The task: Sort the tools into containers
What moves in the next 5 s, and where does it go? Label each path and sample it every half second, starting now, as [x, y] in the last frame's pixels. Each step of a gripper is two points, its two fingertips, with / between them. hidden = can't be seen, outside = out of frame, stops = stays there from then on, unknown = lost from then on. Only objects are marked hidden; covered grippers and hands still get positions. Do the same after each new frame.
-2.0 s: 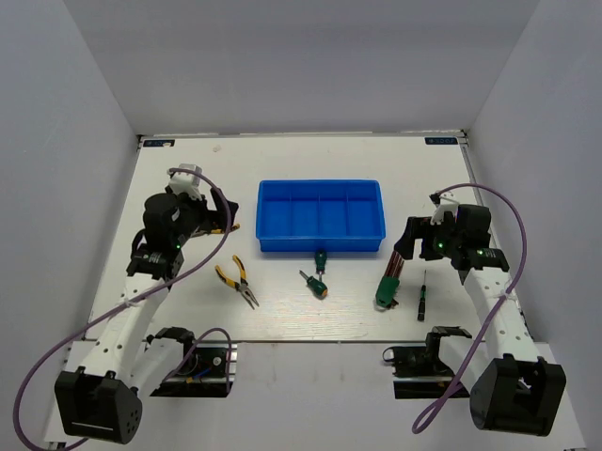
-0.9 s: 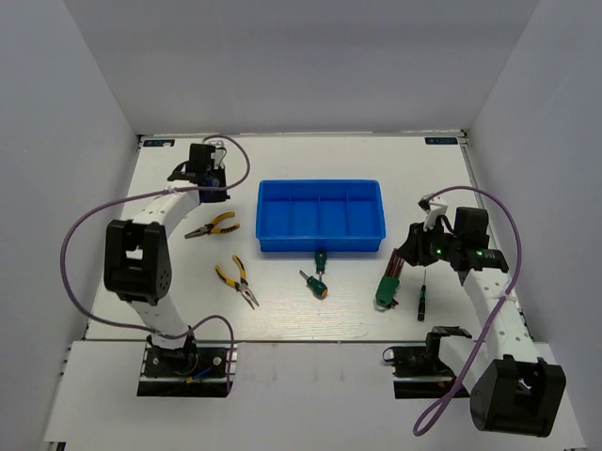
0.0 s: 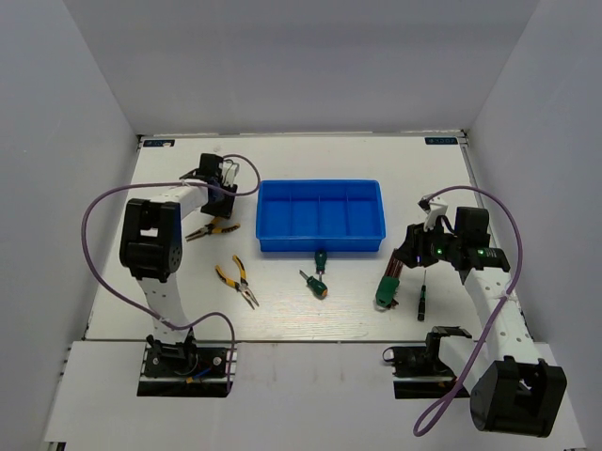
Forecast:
yellow-handled pliers: [215, 228] [225, 228] [241, 193] [277, 191] [284, 191] [280, 192] stops
robot's left gripper: [216, 214]/[228, 217] [220, 213]/[220, 213] [237, 158]/[237, 158] [271, 178]/[271, 178] [276, 178]/[276, 178] [271, 186]/[282, 184] [247, 172]/[251, 171] [226, 251]/[239, 246] [237, 271]/[246, 268] stops

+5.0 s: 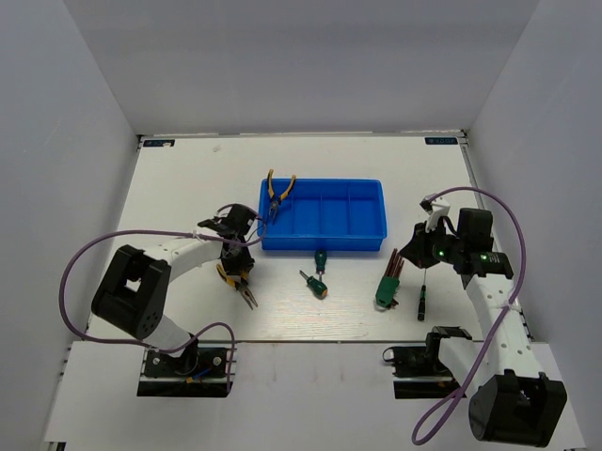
yellow-handled pliers: [237, 280] [230, 283] [252, 213] [266, 195] [276, 196] [283, 199] stops
robot's left gripper: [239, 273]/[247, 271] [236, 277]/[236, 277] [250, 196]/[251, 196] [269, 174]/[270, 175] [279, 189]/[280, 189] [279, 189]/[280, 189] [273, 219]/[289, 224] [268, 244]/[284, 248] [268, 248]/[284, 252] stops
robot's right gripper: [401, 251]/[401, 251] [396, 253]/[406, 249] [398, 253]/[402, 252] [396, 254]/[403, 251] [395, 255]/[404, 251] [399, 253]/[399, 253] [392, 272]/[413, 264] [382, 284]/[405, 280] [376, 284]/[403, 285] [381, 284]/[397, 285] [382, 286]/[399, 286]

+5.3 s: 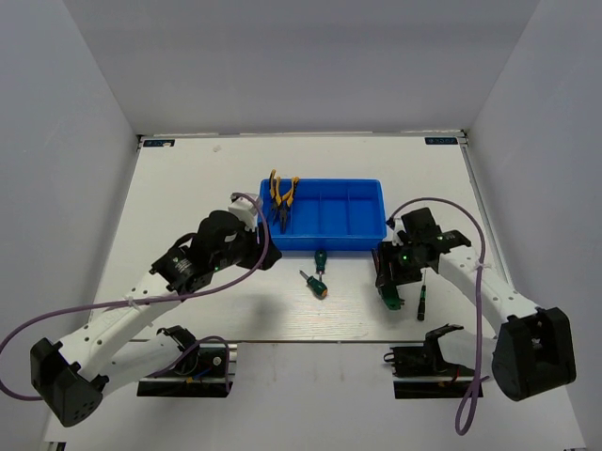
hex key set in green holder: [387, 283] [350, 240] [314, 202] [303, 203] [299, 209] stops
robot's left gripper: [265, 250]/[281, 253] [269, 249]/[284, 252] [266, 250]/[282, 253] [265, 250]/[282, 252] [266, 250]/[282, 253] [284, 259]/[284, 259] [293, 284]/[305, 286] [301, 296]/[316, 297] [311, 297]/[328, 295] [313, 293]/[332, 290] [314, 292]/[330, 289]
robot's right gripper: [377, 284]/[393, 283] [353, 246]/[366, 244] [306, 203]/[319, 203] [295, 201]/[309, 200] [291, 200]/[311, 199] [323, 196]/[323, 196] [379, 225]/[388, 223] [390, 259]/[399, 258] stops

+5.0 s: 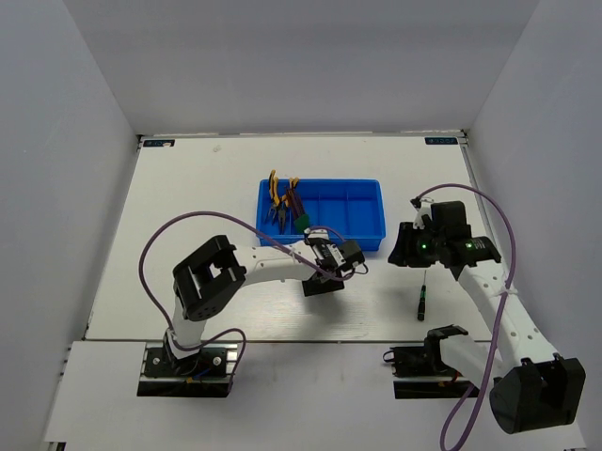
stubby green screwdriver: hidden hidden hidden [321, 263] [321, 263] [321, 263] [321, 263] [321, 263] [314, 267] [314, 255] [322, 231]
robot's left gripper: [314, 292]/[331, 289] [306, 300]/[319, 297] [330, 263]/[346, 263] [336, 208]/[350, 209] [323, 206]/[335, 208] [321, 207]/[340, 210] [242, 224]/[275, 227] [234, 250]/[266, 251] [235, 249]/[266, 250] [237, 249]/[268, 250] [242, 249]/[272, 251]
robot's right gripper: [390, 259]/[399, 259] [389, 258]/[402, 259] [394, 258]/[394, 258] [394, 257]/[400, 258] [391, 256]/[405, 258] [386, 259]/[397, 259] [341, 277]/[352, 270] [310, 270]/[326, 260] [315, 266]/[320, 263] [293, 275]/[297, 270] [324, 229]/[331, 226]

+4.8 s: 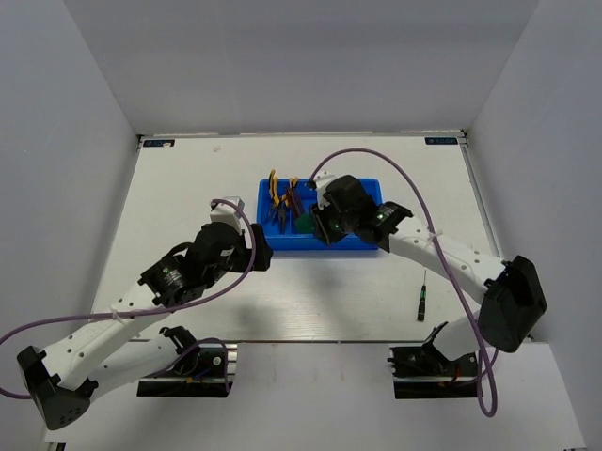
stubby green screwdriver: [322, 231] hidden [328, 221] stops
thin black precision screwdriver: [422, 299] [422, 299] [422, 299] [422, 299] [422, 299] [422, 299] [422, 299] [419, 293] [410, 266] [389, 202] [362, 210]
robot's left gripper: [240, 249]/[271, 250] [242, 251]/[272, 253] [243, 254]/[273, 256] [251, 254]/[277, 258] [251, 252]/[279, 258] [258, 249]/[286, 256] [259, 248]/[287, 256] [259, 248]/[286, 256] [259, 248]/[286, 256] [263, 244]/[290, 251] [264, 243]/[293, 249]
robot's right gripper: [315, 234]/[322, 229] [329, 225]/[336, 222] [329, 218]/[340, 213] [394, 201]/[403, 199] [411, 256]/[426, 256] [412, 291]/[426, 291] [416, 295]/[429, 297] [421, 298]/[425, 298] [411, 266]/[413, 266] [381, 190]/[383, 190] [358, 190]/[373, 191]

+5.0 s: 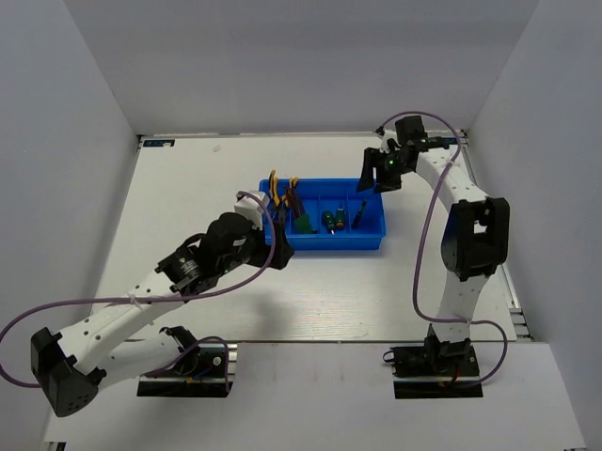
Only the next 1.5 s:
robot's left gripper: [264, 243]/[293, 249] [273, 236]/[294, 242] [281, 233]/[285, 234] [270, 231]/[300, 237]
robot's right gripper: [358, 190]/[373, 191] [384, 210]/[401, 207] [385, 216]/[413, 213] [389, 246]/[417, 242]

